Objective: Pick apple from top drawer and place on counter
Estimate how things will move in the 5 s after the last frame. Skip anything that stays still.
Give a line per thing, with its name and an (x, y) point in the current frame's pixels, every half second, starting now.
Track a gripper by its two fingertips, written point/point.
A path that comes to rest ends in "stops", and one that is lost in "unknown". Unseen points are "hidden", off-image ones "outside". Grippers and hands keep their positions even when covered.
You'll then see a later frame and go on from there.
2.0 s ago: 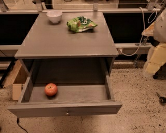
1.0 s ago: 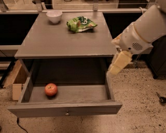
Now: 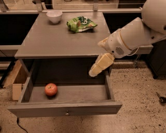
red apple: (51, 89) (51, 89) (51, 89) (51, 89) (51, 89) (51, 89) (51, 89) (51, 89) (51, 89) (51, 88) (54, 87)
robot gripper: (91, 75)/(98, 44) (84, 82)/(92, 54) (73, 91)/(83, 67) (65, 91)/(77, 68) (63, 89)/(75, 66) (60, 90)/(71, 69) (54, 93)/(64, 70) (49, 96)/(59, 73) (46, 98)/(55, 76) (48, 95)/(54, 80) (51, 93)/(56, 80)

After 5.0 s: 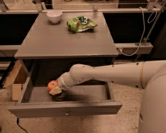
red apple: (54, 87) (59, 84) (69, 79) (73, 77) (78, 75) (81, 67) (85, 54) (84, 40) (82, 36) (81, 35) (81, 37)
robot gripper: (51, 93)/(56, 80) (55, 91)/(61, 77) (65, 87)/(71, 72) (70, 85)/(75, 70) (74, 83)/(79, 68) (77, 76)/(82, 59) (81, 62)/(87, 45) (80, 47)/(87, 33) (78, 42)/(85, 29) (77, 40)/(83, 28) (76, 41)/(83, 30)

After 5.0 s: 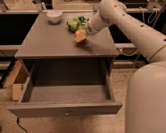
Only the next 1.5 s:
robot gripper: (76, 41)/(83, 30) (76, 41)/(83, 30) (77, 43)/(86, 28) (79, 45)/(89, 26)

